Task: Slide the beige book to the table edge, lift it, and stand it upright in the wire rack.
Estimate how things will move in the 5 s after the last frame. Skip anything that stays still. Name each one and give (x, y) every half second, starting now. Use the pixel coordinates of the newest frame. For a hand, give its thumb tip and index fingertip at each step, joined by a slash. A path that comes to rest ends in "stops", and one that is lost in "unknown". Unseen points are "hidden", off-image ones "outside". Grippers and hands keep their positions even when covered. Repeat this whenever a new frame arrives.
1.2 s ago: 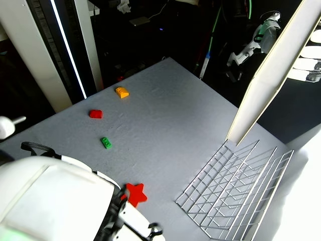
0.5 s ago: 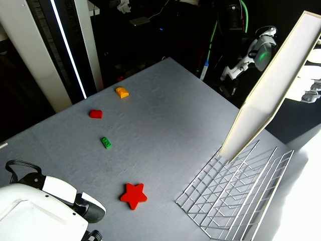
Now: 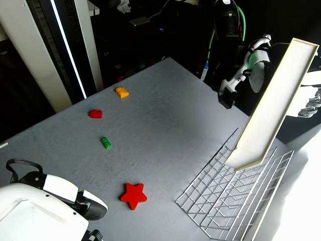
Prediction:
beige book: (271, 106) (266, 117) (262, 132) (268, 137) (275, 142) (272, 145) (266, 149) (254, 153) (249, 161) (259, 168) (262, 170)
wire rack: (236, 195) (236, 195) (235, 193) (234, 193) (234, 193) (238, 194) (240, 194) (240, 194) (240, 194) (243, 196) (244, 196)
left robot hand: (103, 212)/(123, 240) (104, 208)/(126, 240) (105, 206)/(129, 240) (106, 204)/(131, 240) (107, 203)/(133, 240) (107, 203)/(133, 240) (107, 202)/(135, 240) (108, 199)/(139, 240) (109, 197)/(142, 240) (110, 195)/(143, 240) (109, 198)/(140, 240)
right robot hand: (256, 90)/(286, 110) (252, 99)/(283, 122) (251, 108)/(280, 133) (261, 107)/(288, 133) (271, 107)/(296, 133) (264, 115)/(294, 136) (255, 121)/(289, 139) (241, 126)/(276, 142) (238, 133)/(273, 146) (253, 143)/(285, 148) (257, 145)/(289, 149)

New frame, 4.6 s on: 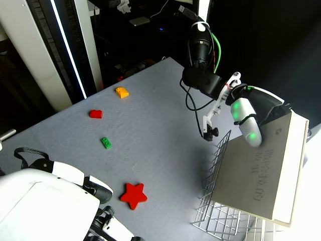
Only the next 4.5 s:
beige book: (262, 169) (262, 169) (262, 169) (255, 163) (245, 153) stops
left robot hand: (110, 195)/(143, 240) (109, 197)/(141, 240) (109, 196)/(142, 240) (108, 197)/(141, 240) (108, 192)/(144, 240) (109, 184)/(146, 231) (114, 174)/(144, 220) (121, 167)/(141, 210) (120, 160)/(128, 190) (110, 142)/(118, 157)
right robot hand: (256, 145)/(288, 149) (257, 144)/(289, 149) (260, 141)/(293, 149) (279, 123)/(303, 150) (297, 92)/(307, 143) (284, 78)/(301, 120) (254, 64)/(285, 91) (237, 47)/(260, 62) (232, 44)/(247, 46) (230, 47)/(244, 45)

